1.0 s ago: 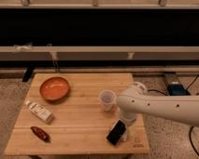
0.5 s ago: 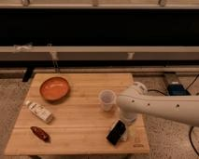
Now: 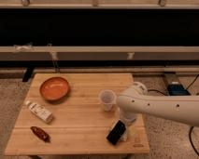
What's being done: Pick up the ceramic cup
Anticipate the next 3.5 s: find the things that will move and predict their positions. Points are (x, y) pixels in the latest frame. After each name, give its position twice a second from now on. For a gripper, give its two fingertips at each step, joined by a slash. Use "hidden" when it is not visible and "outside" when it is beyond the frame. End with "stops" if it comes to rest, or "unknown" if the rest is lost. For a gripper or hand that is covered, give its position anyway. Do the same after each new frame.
robot's right gripper: (130, 135)/(115, 115) (130, 135)/(115, 115) (130, 135)/(115, 115) (130, 132)/(115, 113) (123, 115)/(107, 98) (119, 113)/(103, 98) (115, 111)/(106, 102) (112, 105)/(110, 103)

